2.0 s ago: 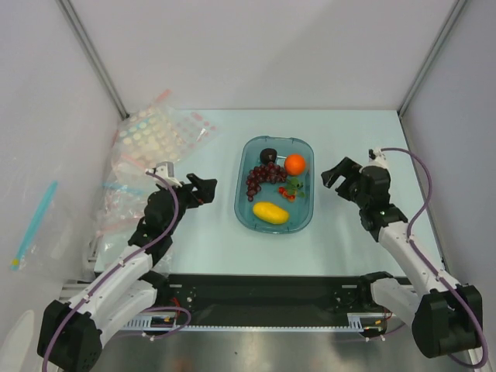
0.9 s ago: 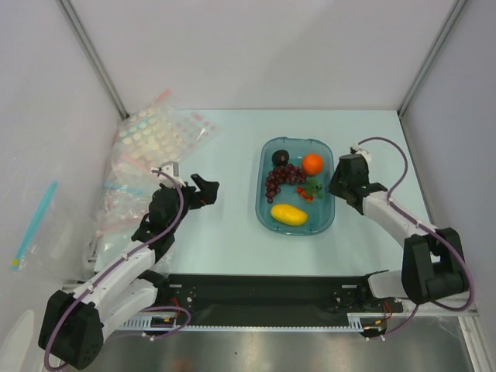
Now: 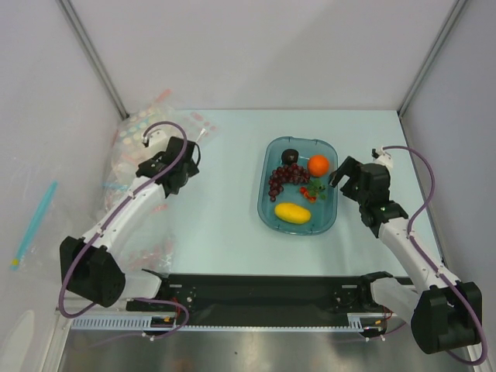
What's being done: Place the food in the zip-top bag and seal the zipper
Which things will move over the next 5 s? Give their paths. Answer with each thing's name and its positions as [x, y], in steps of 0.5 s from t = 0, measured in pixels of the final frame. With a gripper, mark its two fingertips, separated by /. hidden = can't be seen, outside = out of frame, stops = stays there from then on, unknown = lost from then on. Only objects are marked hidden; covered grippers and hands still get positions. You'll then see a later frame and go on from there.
clear zip-top bag with pink zipper: [129, 194] [130, 194] [138, 194] [149, 189] [154, 187] [152, 186] [155, 184] [178, 169] [203, 175] [228, 181] [230, 182]
teal plastic tray: [298, 186] [298, 186] [298, 186] [298, 186] [298, 186] [298, 186] [298, 186] [298, 186] [298, 186] [298, 186] [308, 180]
cherry tomatoes with green leaves: [312, 191] [312, 191] [312, 191] [312, 191] [312, 191] [312, 191] [312, 191] [312, 191] [312, 191] [312, 191] [320, 185]
robot's left gripper: [160, 184]/[185, 170] [134, 212]/[155, 196] [138, 203]/[144, 198] [165, 183]/[165, 183] [165, 179]/[187, 166] [130, 194]/[151, 176] [137, 207]/[158, 191] [180, 188]/[180, 188] [211, 210]/[211, 210] [216, 204]/[216, 204] [212, 202]/[212, 202]
robot's right gripper: [332, 175]/[354, 186] [328, 175]/[350, 186] [325, 174]/[346, 184] [323, 174]/[344, 184] [321, 174]/[342, 183] [320, 174]/[340, 183] [319, 175]/[340, 184] [318, 175]/[339, 183] [298, 182]/[319, 183] [257, 201]/[279, 192] [263, 200]/[284, 193]

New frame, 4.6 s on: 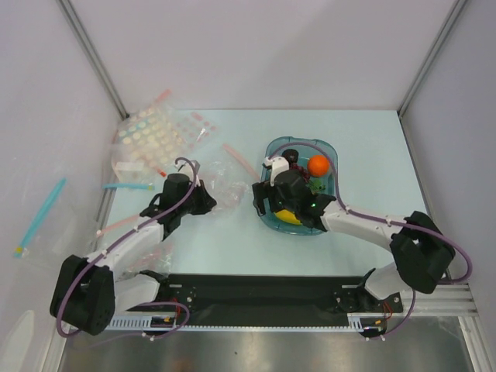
clear zip-top bag with pink zipper: [229, 181] [231, 183] [232, 184] [234, 186] [234, 184] [234, 185] [235, 190] [235, 201] [236, 200] [243, 191] [246, 189]
teal plastic tray: [298, 186] [310, 179] [320, 173] [320, 173] [322, 172] stops
yellow mango: [291, 215] hidden hidden hidden [325, 204] [329, 201] stops
cherry tomatoes with green leaves: [312, 191] [322, 183] [331, 177] stops
orange: [318, 165] [324, 156] [329, 149] stops
bunch of red grapes: [288, 179] [296, 173] [304, 168] stops
dark round fruit: [290, 157] [295, 152] [300, 147] stops
robot's left gripper: [215, 202]/[215, 202] [212, 202]/[212, 202] [216, 206]/[216, 206] [210, 209]/[210, 209] [211, 211]/[211, 211] [212, 211]/[212, 211] [212, 209]/[212, 209] [189, 202]/[212, 198] [188, 196]/[210, 192] [187, 196]/[206, 185] [231, 183]/[251, 181]
robot's right gripper: [255, 203]/[276, 193] [268, 197]/[289, 191] [283, 188]/[308, 184] [257, 183]/[278, 176] [245, 174]/[265, 169] [248, 180]/[264, 175] [253, 189]/[253, 189] [252, 206]/[252, 206] [255, 204]/[255, 204] [268, 195]/[268, 195] [267, 195]/[267, 195]

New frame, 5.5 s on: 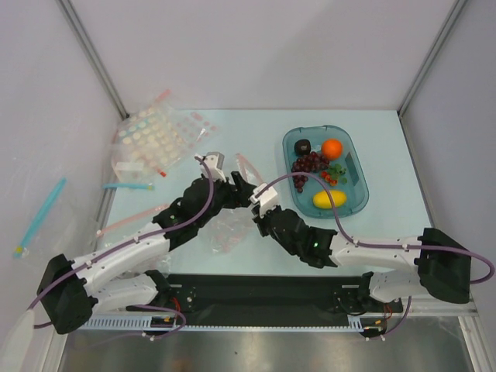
clear zip-top bag with pink zipper: [235, 209] [235, 208] [234, 206] [237, 206] [244, 204] [250, 198] [253, 194] [253, 193] [254, 192] [253, 192] [250, 191]
robot's left gripper: [236, 187]/[256, 187] [246, 188]/[246, 188] [245, 189]/[245, 189] [247, 191]/[247, 191] [248, 192]/[252, 193] [249, 190]/[265, 194] [256, 194]/[263, 196] [260, 192]/[268, 195] [265, 193]/[270, 194] [260, 194]/[260, 194] [257, 191]/[257, 191]
robot's right gripper: [253, 210]/[253, 210] [247, 213]/[257, 206] [255, 199]/[270, 191] [261, 193]/[271, 189] [264, 199]/[264, 199] [272, 192]/[272, 192] [274, 193]/[274, 193] [273, 193]/[273, 193] [272, 196]/[272, 196] [277, 191]/[277, 191] [279, 192]/[279, 192]

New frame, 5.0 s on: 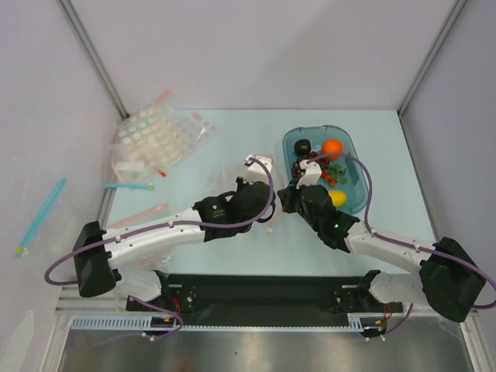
clear zip-top bag with pink zipper: [250, 191] [254, 192] [255, 190] [257, 188] [249, 190] [241, 191] stops
robot's left gripper: [257, 191]/[257, 191] [256, 194]/[260, 196] [255, 193]/[258, 195] [249, 192]/[249, 192] [239, 191]/[239, 191] stops
robot's right gripper: [279, 192]/[279, 192] [278, 191]/[278, 191] [282, 189]/[282, 189] [291, 187]/[291, 187] [280, 190]/[292, 191] [269, 195]/[284, 193] [272, 188]/[291, 185] [314, 176]/[337, 188] [327, 183]/[348, 200] [326, 190]/[341, 208] [328, 186]/[340, 198]

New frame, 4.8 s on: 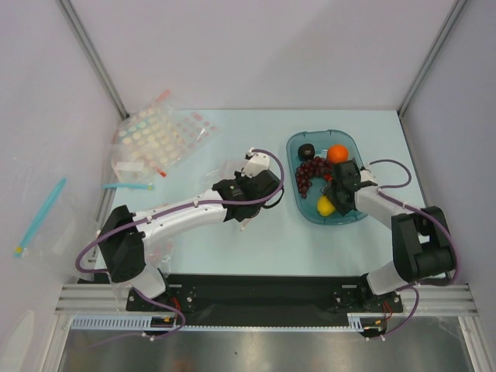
clear zip-top bag with pink zipper: [239, 189] [239, 192] [256, 200] [256, 207] [251, 212] [254, 212] [248, 202] [240, 202] [246, 194] [259, 193] [256, 191]
yellow mango: [331, 202] [318, 188] [279, 199] [276, 199] [275, 199] [265, 207] [246, 203] [223, 216] [225, 208] [246, 204] [245, 197]
robot's left gripper: [241, 190]/[241, 190] [246, 193]/[246, 193] [259, 198]/[259, 198] [264, 203]/[264, 203] [267, 204]/[267, 204] [268, 202]/[268, 202] [249, 193]/[249, 193] [237, 189]/[237, 189] [226, 185]/[226, 185] [240, 188]/[240, 188] [241, 189]/[241, 189]
robot's right gripper: [326, 193]/[338, 206] [311, 181]/[324, 186] [269, 198]/[279, 190] [269, 195]/[280, 189] [264, 197]/[276, 192] [263, 198]/[281, 190] [270, 193]/[287, 187] [267, 193]/[287, 188] [287, 178]/[308, 180] [301, 171]/[319, 181] [282, 180]/[302, 178]

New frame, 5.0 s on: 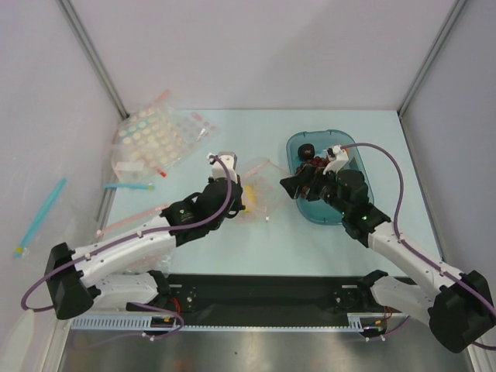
yellow mango: [245, 197] [244, 194] [242, 194] [242, 194] [242, 194] [242, 194] [242, 194] [242, 194] [237, 201] [233, 205] hidden
cherry tomatoes with green leaves: hidden [337, 178] [337, 178] [337, 178] [336, 177] [331, 170] [308, 164] [274, 180] [263, 184] [256, 199] [249, 203]
robot's right gripper: [282, 180]/[302, 179] [307, 170]/[327, 171] [335, 174]/[351, 186] [340, 170]/[353, 180] [340, 174]/[343, 176] [342, 171]/[342, 171] [316, 157]/[316, 157] [281, 175]/[281, 175] [264, 180]/[264, 180] [260, 180]/[276, 169] [313, 151]/[333, 154]

